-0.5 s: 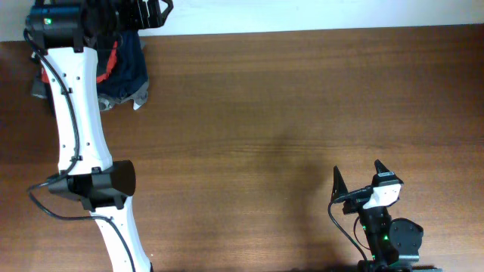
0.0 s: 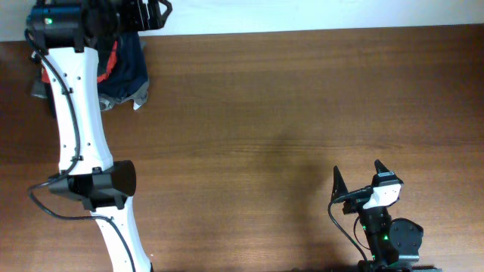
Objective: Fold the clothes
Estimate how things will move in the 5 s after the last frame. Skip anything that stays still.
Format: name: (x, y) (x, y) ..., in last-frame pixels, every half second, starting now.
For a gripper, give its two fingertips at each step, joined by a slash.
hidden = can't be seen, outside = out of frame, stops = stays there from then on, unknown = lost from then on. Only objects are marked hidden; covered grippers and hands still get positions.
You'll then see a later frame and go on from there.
robot's left gripper: (135, 14)/(170, 8) (156, 24)/(196, 27) (122, 90)/(162, 88) (118, 142)/(157, 141) (126, 161)/(166, 163) (127, 169)/(167, 169) (124, 173)/(164, 173) stops

